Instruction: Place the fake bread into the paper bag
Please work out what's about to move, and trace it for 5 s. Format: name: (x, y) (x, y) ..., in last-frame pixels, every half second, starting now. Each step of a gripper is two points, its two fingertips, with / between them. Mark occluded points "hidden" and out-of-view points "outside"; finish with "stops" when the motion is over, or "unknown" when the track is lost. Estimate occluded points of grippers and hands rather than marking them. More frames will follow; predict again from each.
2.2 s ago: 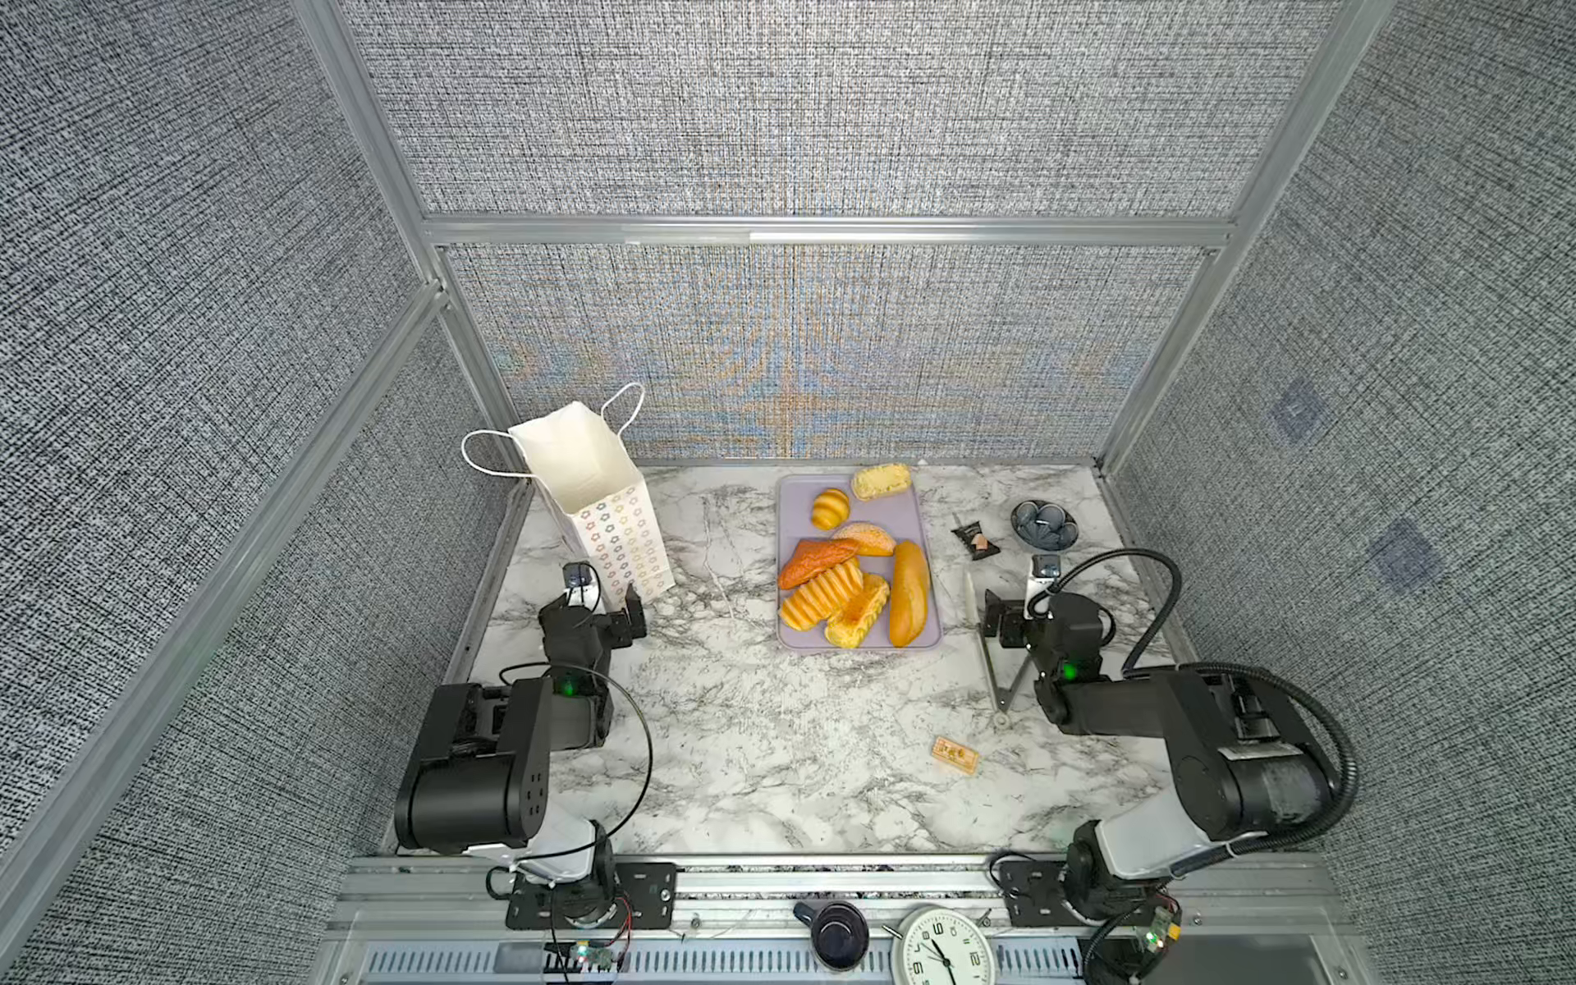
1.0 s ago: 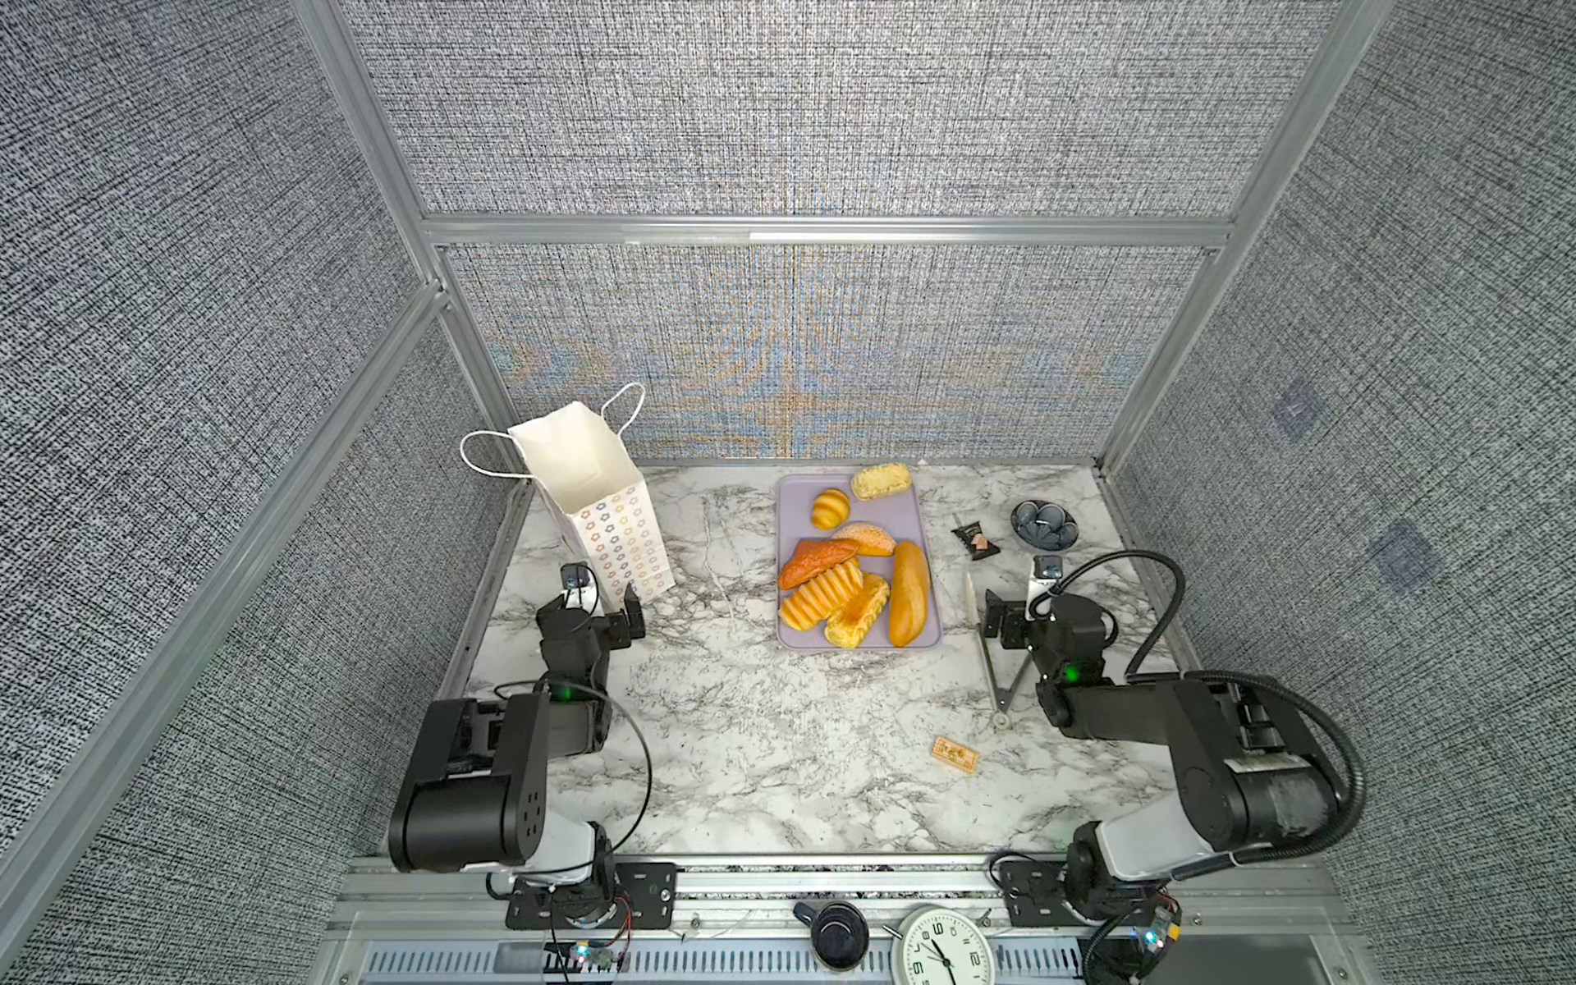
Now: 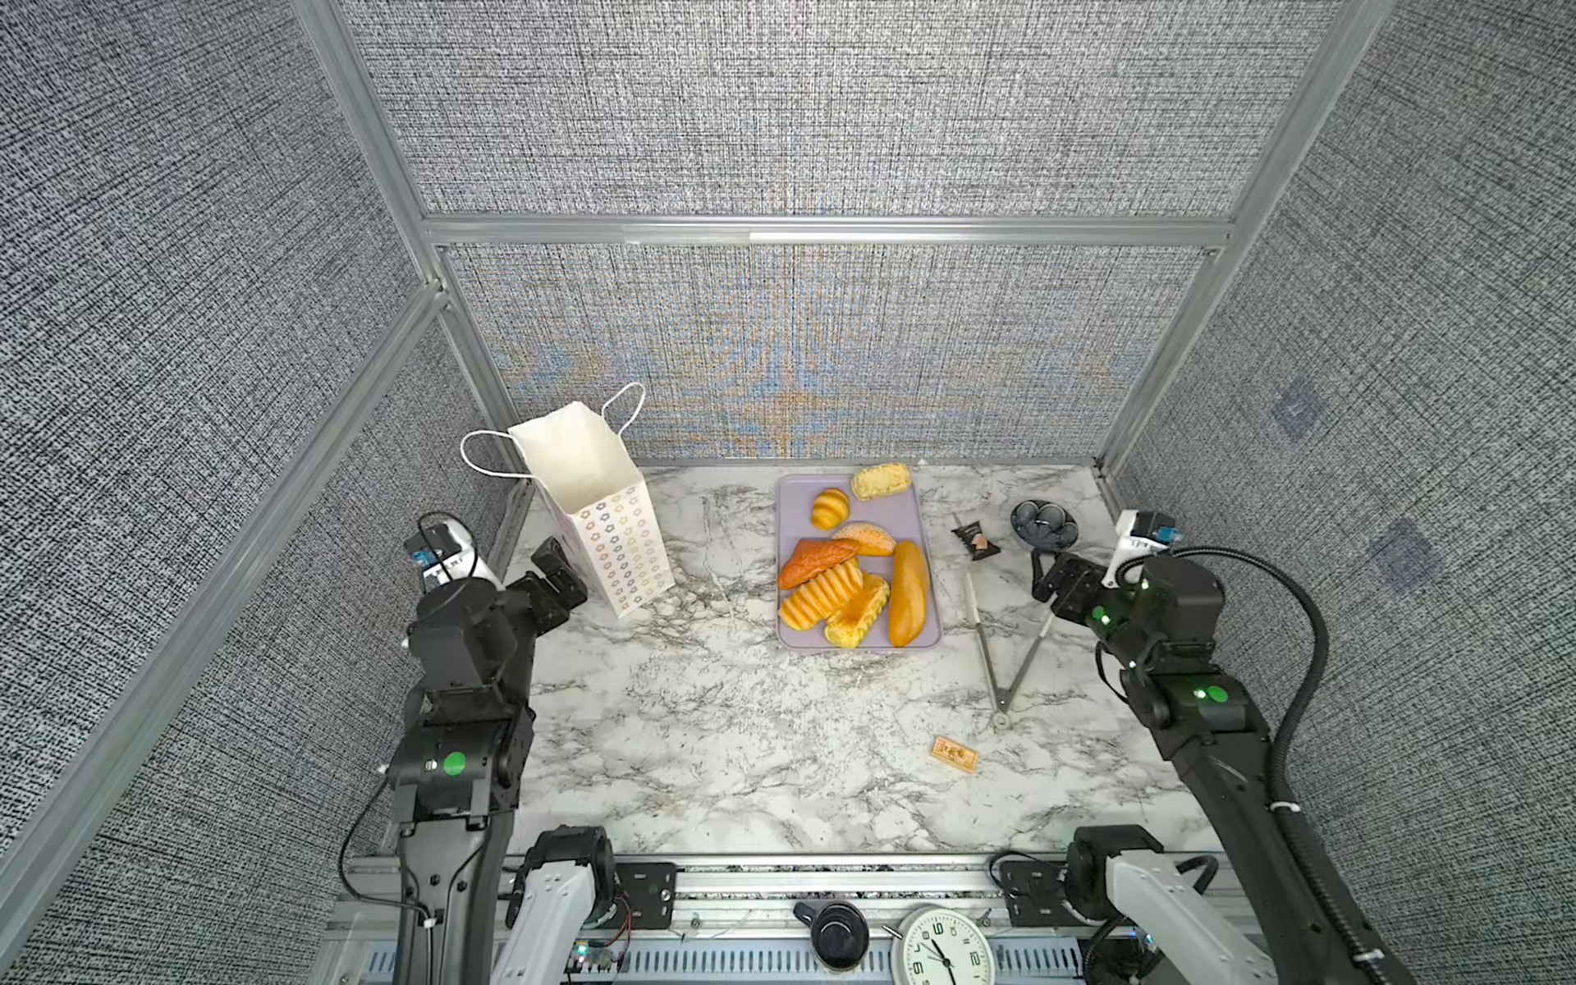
white patterned paper bag: (601, 512) (601, 512) (601, 512) (601, 512) (607, 512) (635, 533) (675, 569) (694, 593) (694, 611) stops
robot's left gripper: (481, 581)/(550, 542) (499, 551)/(560, 517) (532, 521)/(575, 498) (537, 514)/(570, 495) (555, 502)/(562, 498) (578, 509)/(579, 509) (619, 548)/(620, 547) (637, 576)/(639, 576) (645, 608)/(647, 607) (618, 594)/(656, 578) (570, 577)/(620, 559)
robot's right gripper: (1036, 549)/(1085, 567) (1011, 532)/(1057, 542) (941, 550)/(990, 542) (908, 566)/(955, 555) (922, 564)/(990, 563) (934, 573)/(1000, 567) (930, 569)/(995, 564) (929, 571)/(992, 567) (943, 569)/(1006, 569) (977, 593)/(1040, 602) (996, 624)/(1059, 642)

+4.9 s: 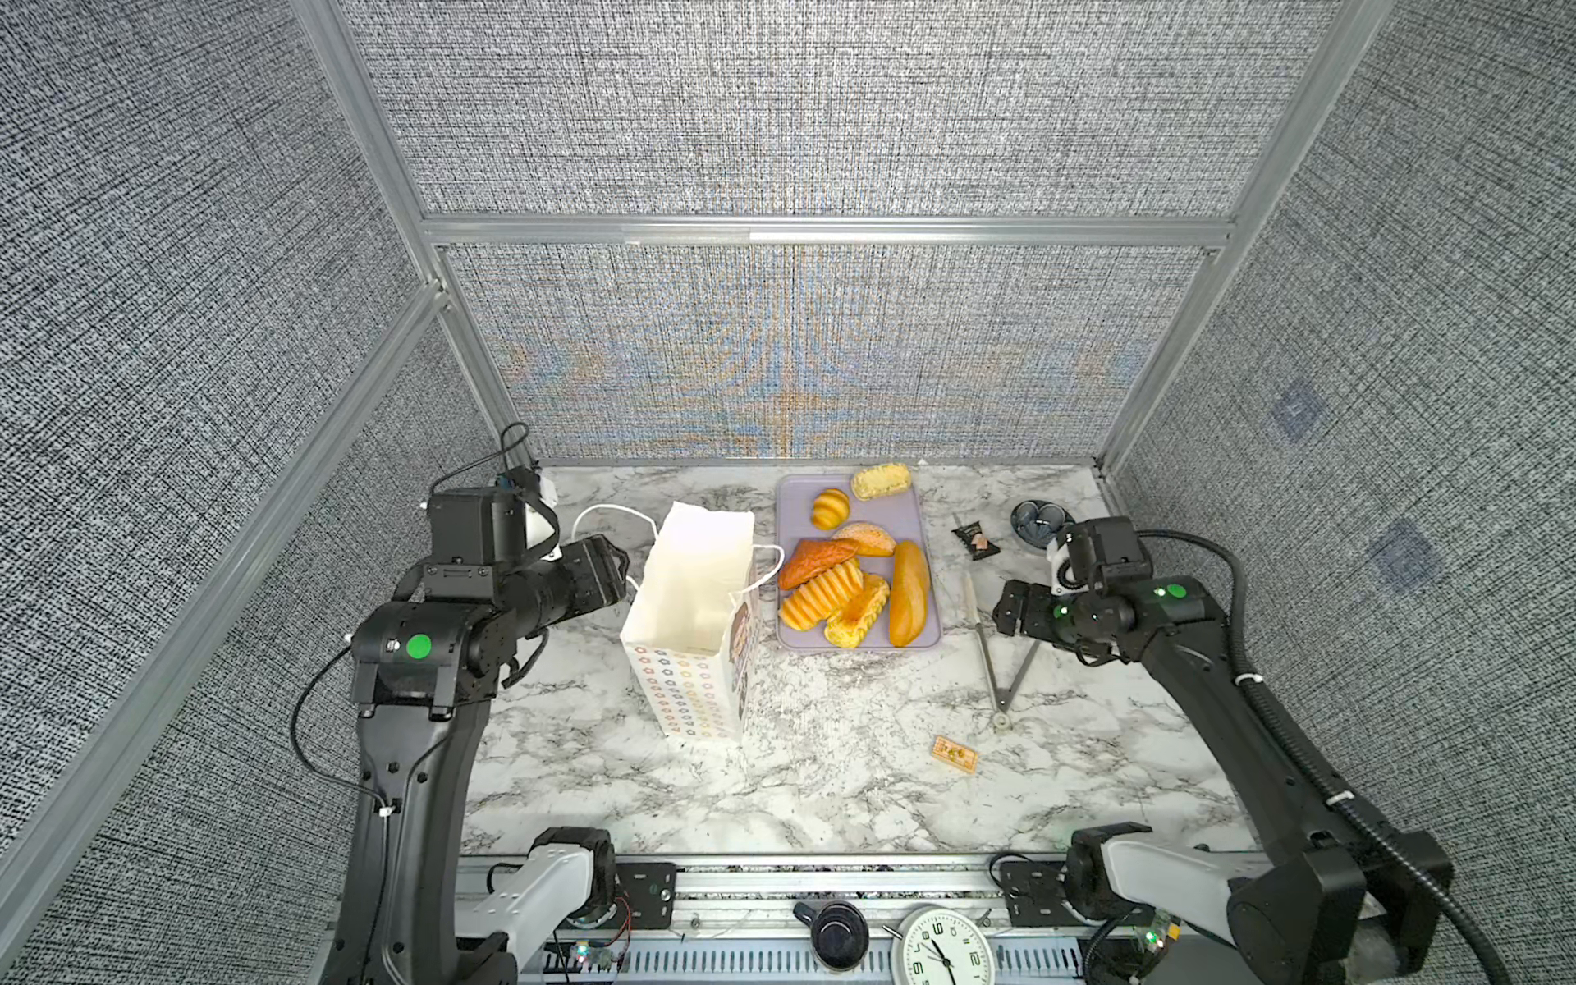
white-tipped tongs: (1005, 640) (1005, 640) (1002, 639) (999, 638) (1002, 634) (1012, 625) (1029, 598) (1024, 579) (993, 575) (975, 584) (969, 593)
robot's left gripper: (578, 575)/(625, 558) (540, 589)/(603, 561) (515, 615)/(574, 574) (522, 613)/(577, 571) (522, 612)/(577, 570) (519, 608)/(574, 566) (517, 604)/(573, 562) (519, 584)/(578, 546) (531, 577)/(594, 548) (549, 588)/(612, 567) (605, 590)/(656, 577)
robot's right gripper: (995, 615)/(1058, 632) (993, 669)/(1051, 687) (975, 671)/(1032, 686) (973, 671)/(1028, 685) (975, 665)/(1022, 676) (990, 664)/(1028, 673) (1008, 632)/(1038, 639) (1004, 602)/(1034, 607) (971, 598)/(997, 599) (957, 611)/(983, 612) (954, 619)/(980, 620)

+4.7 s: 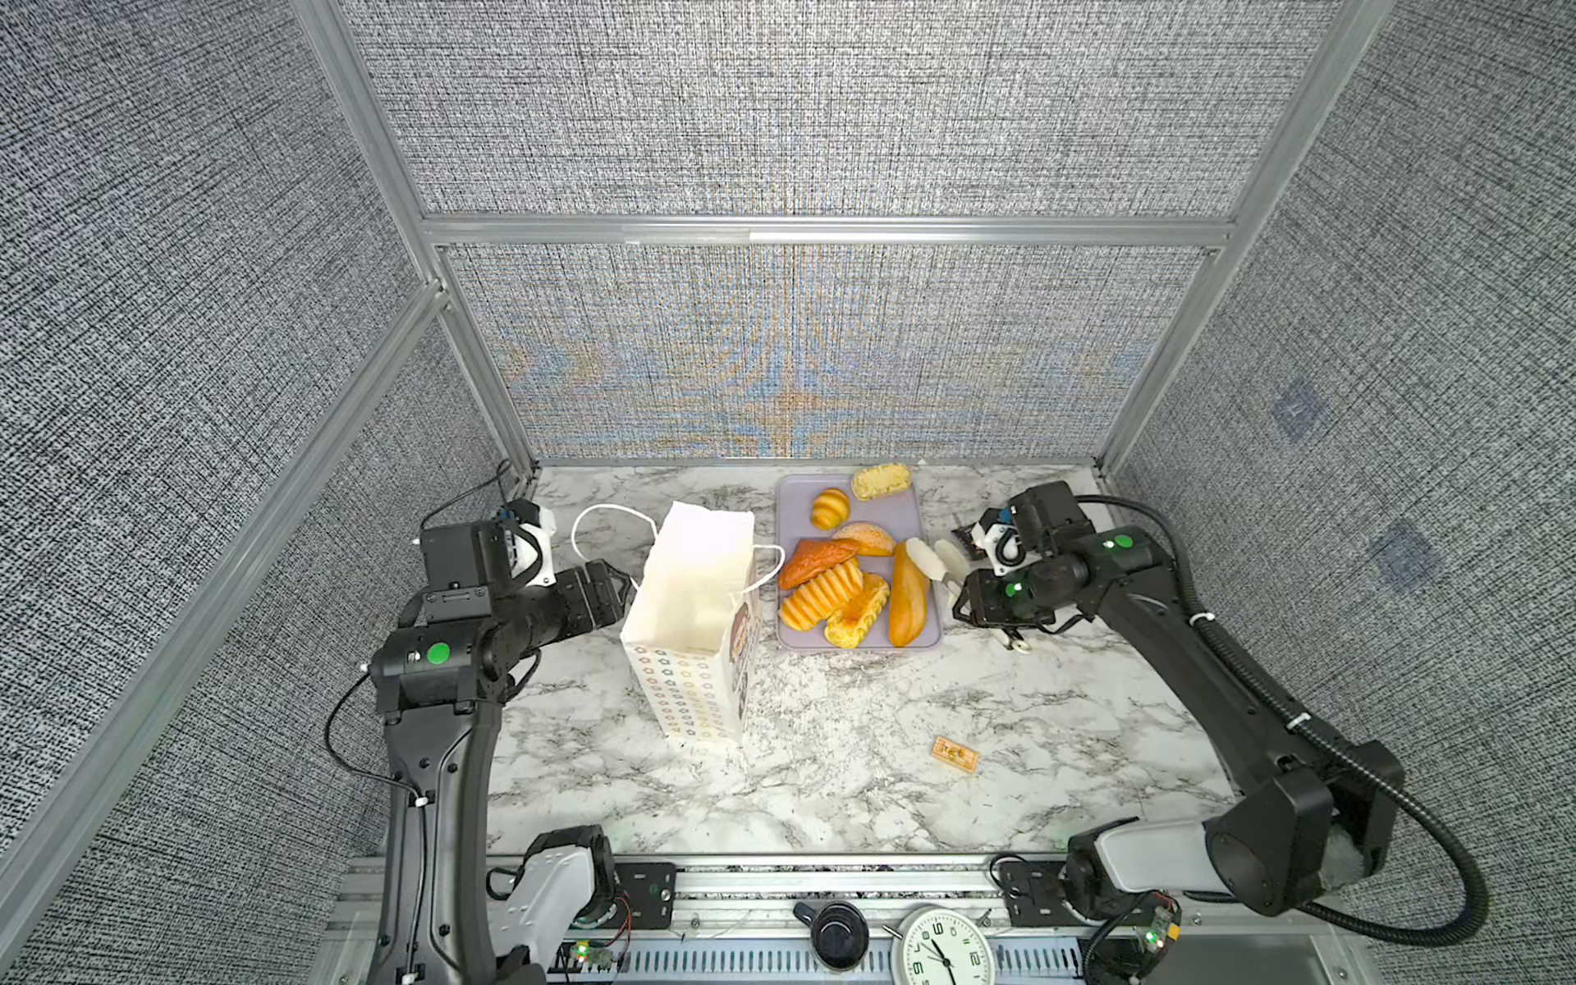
white patterned paper bag: (692, 623) (692, 623) (692, 623) (689, 619) (673, 610) (677, 605) (680, 597) stops
white-tipped tongs: (970, 589) (969, 595) (967, 601) (965, 602) (961, 607) (952, 611) (943, 611) (938, 605) (936, 603) (942, 601) (953, 597)
robot's left gripper: (571, 599)/(627, 580) (615, 586)/(663, 575) (637, 577)/(661, 572) (638, 575)/(639, 574) (614, 572)/(614, 572) (625, 568)/(626, 568) (628, 562)/(628, 562) (628, 543)/(629, 543) stops
robot's right gripper: (955, 614)/(981, 614) (953, 623)/(979, 624) (953, 628)/(979, 629) (952, 626)/(978, 628) (949, 632)/(977, 633) (944, 637)/(974, 639) (937, 634)/(971, 636) (931, 629)/(964, 631) (926, 627)/(957, 630) (933, 628)/(958, 630) (946, 622)/(969, 625)

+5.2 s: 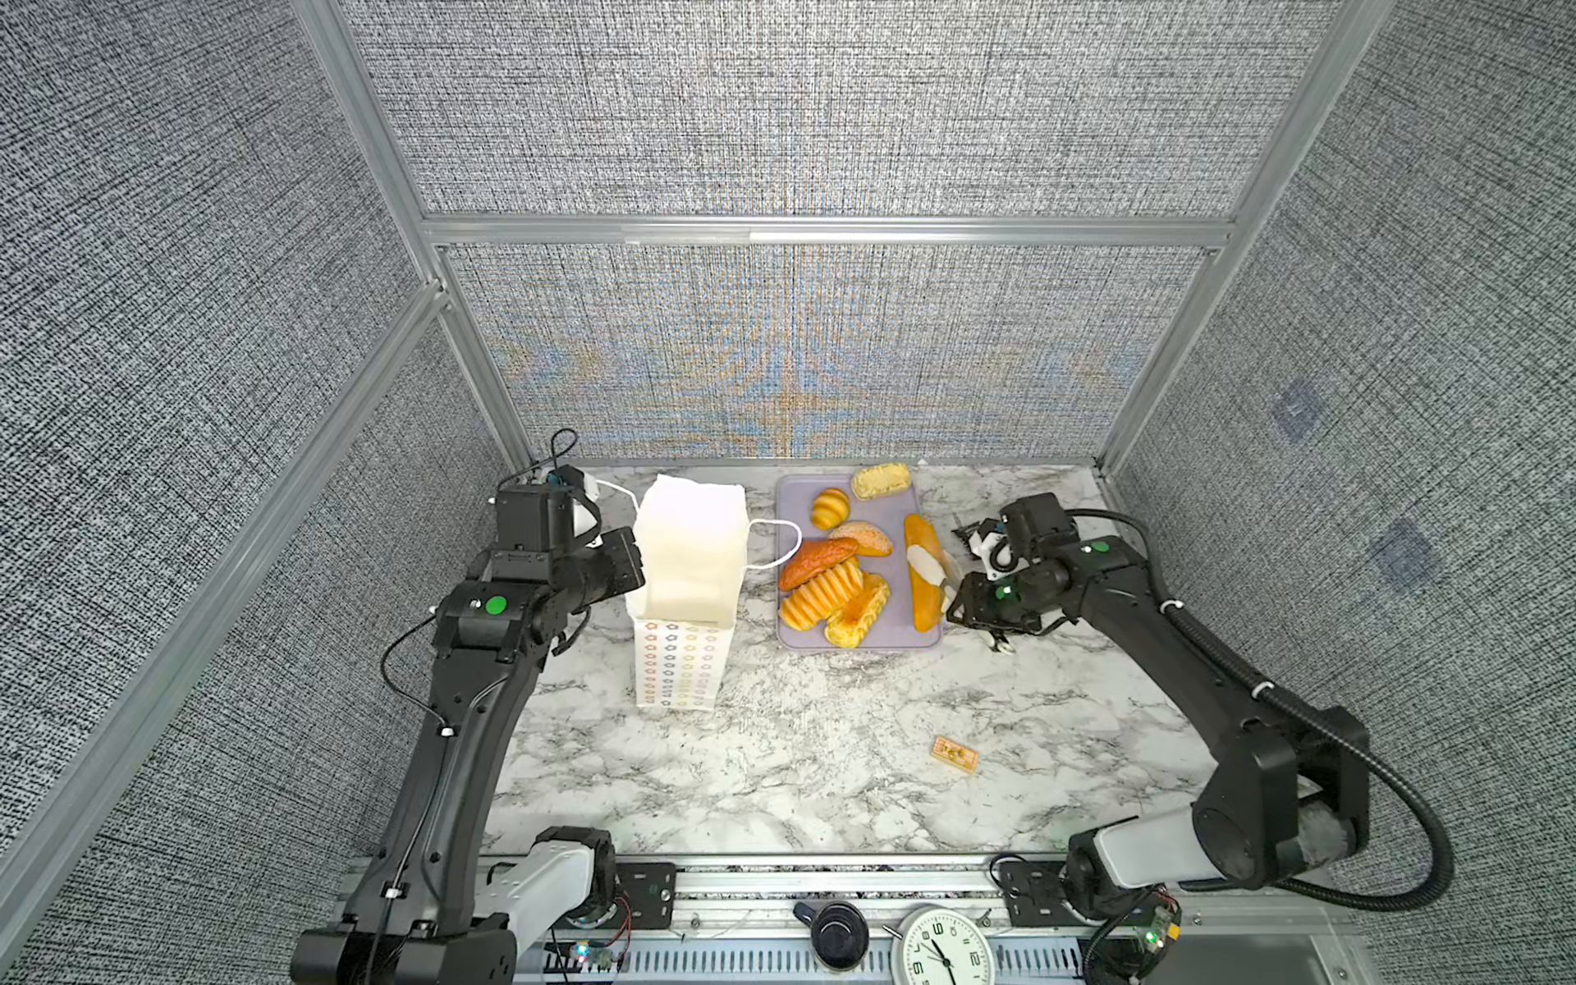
white-tipped tongs: (958, 593) (962, 567) (954, 535) (926, 495) (869, 470) (800, 490) (781, 520) (776, 546) (772, 567) (769, 565) (774, 546)
smooth long baguette: (923, 574) (921, 536) (904, 489) (864, 439) (795, 409) (726, 441) (712, 485) (711, 510) (709, 534) (705, 594) (718, 616)
robot's right gripper: (950, 616)/(971, 620) (951, 590)/(971, 595) (940, 558)/(955, 564) (922, 510)/(929, 515) (857, 504)/(865, 505) (794, 524)/(807, 522) (776, 556)/(792, 551) (771, 577)/(789, 570) (771, 599)/(790, 590) (768, 602)/(795, 588) (766, 590)/(795, 575)

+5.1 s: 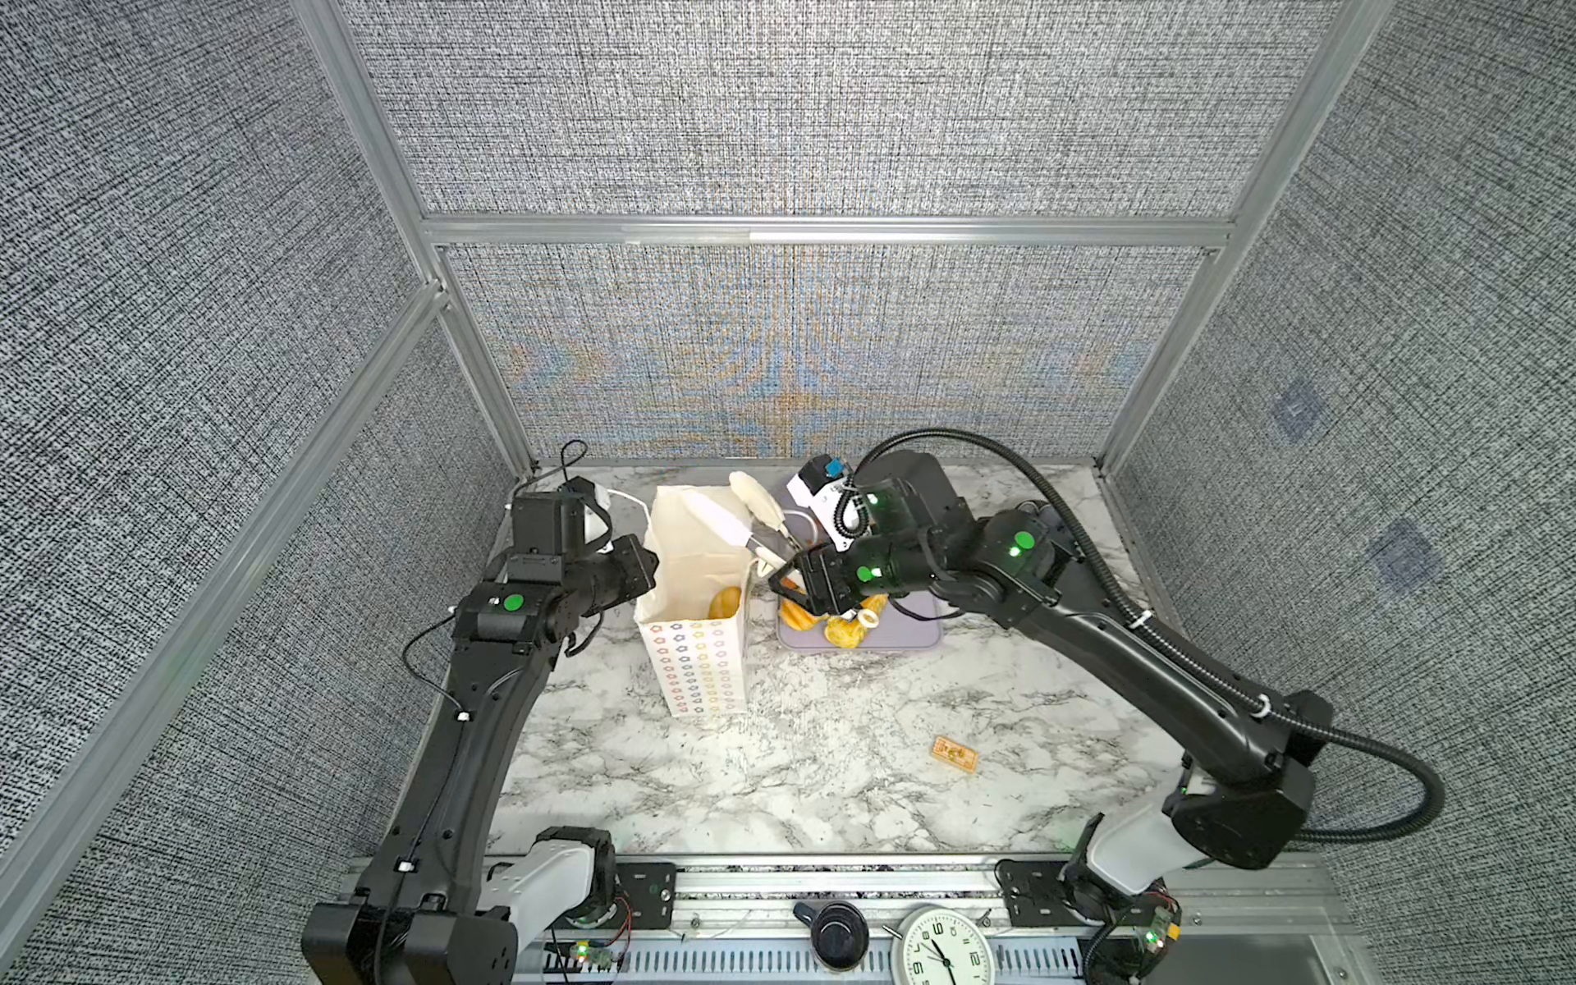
white-tipped tongs: (776, 542) (840, 520) (903, 557) (922, 584) (925, 606) (923, 625) (918, 628) (912, 628) (906, 628) (914, 625) (931, 623)
robot's right gripper: (772, 582)/(802, 567) (835, 557)/(866, 546) (896, 584)/(926, 582) (910, 612)/(938, 617) (914, 636)/(939, 646) (912, 650)/(935, 663) (903, 649)/(925, 663) (901, 648)/(921, 662) (895, 648)/(914, 661) (903, 644)/(917, 655) (921, 641)/(933, 651)

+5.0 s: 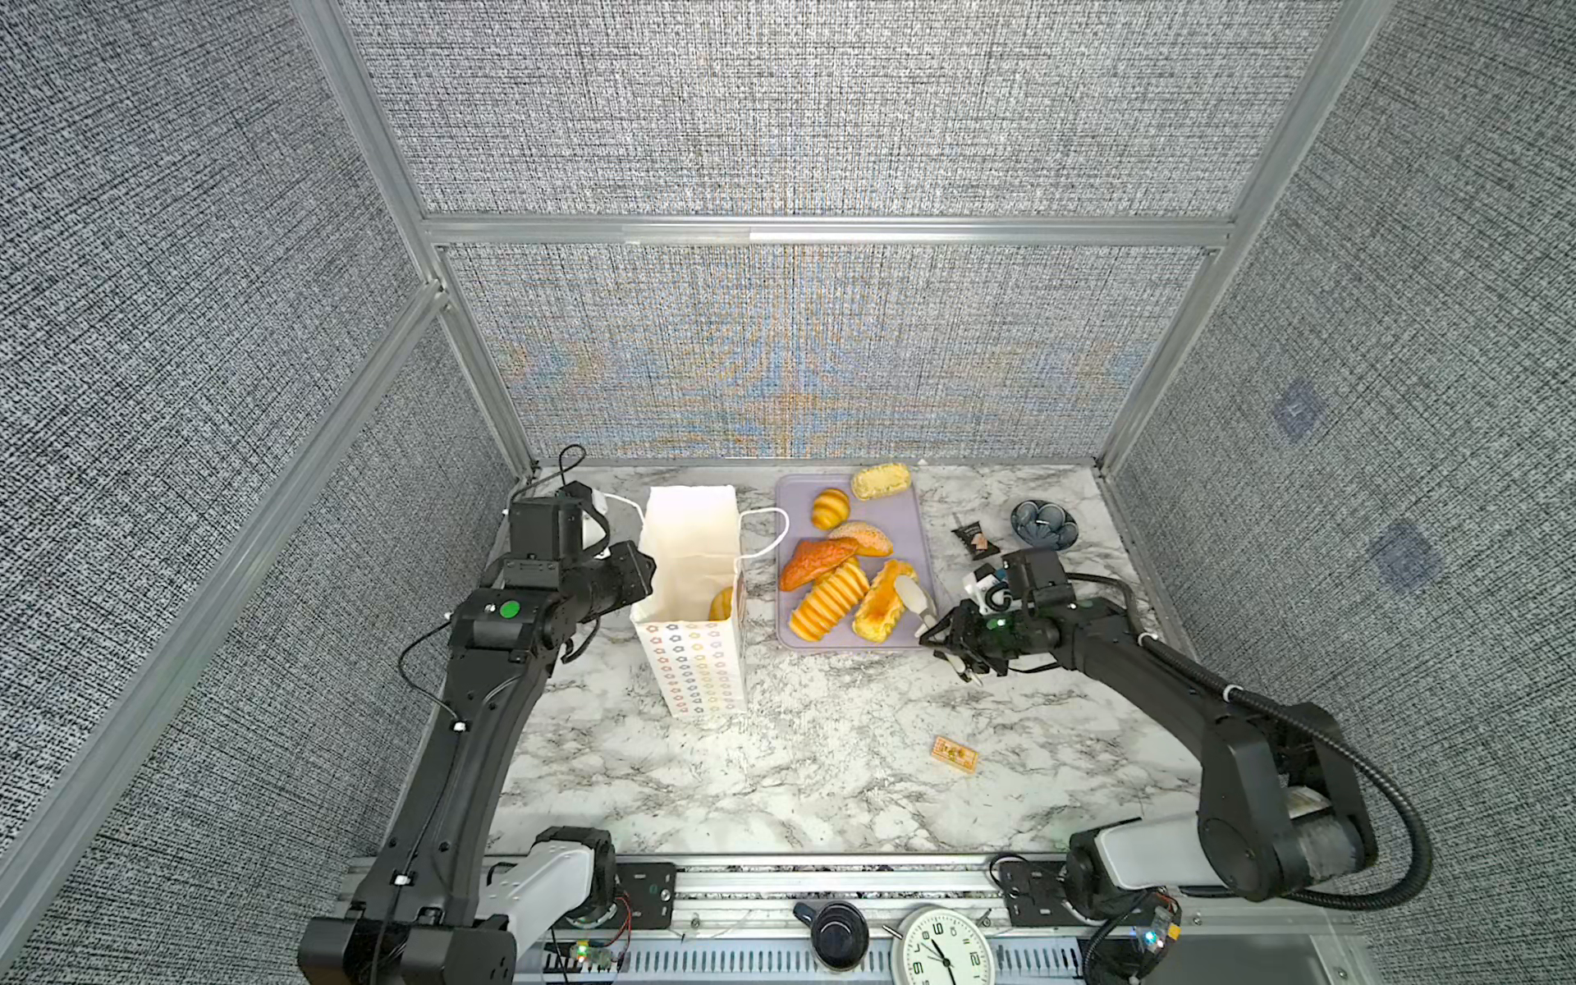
white-tipped tongs: (931, 623) (943, 620) (952, 604) (958, 569) (958, 534) (941, 516) (910, 495) (855, 493) (814, 512) (796, 531) (785, 546)
yellow crumb-edged bread: (884, 601) (896, 594) (902, 573) (904, 530) (891, 483) (872, 461) (835, 439) (770, 444) (726, 477) (711, 504) (701, 523)
robot's right gripper: (921, 641)/(933, 651) (931, 639)/(943, 648) (940, 621)/(951, 630) (946, 589)/(957, 598) (940, 551)/(951, 558) (925, 536)/(936, 541) (897, 519)/(908, 522) (839, 519)/(851, 518) (805, 543)/(818, 540) (784, 568)/(798, 563) (779, 580)/(794, 573)

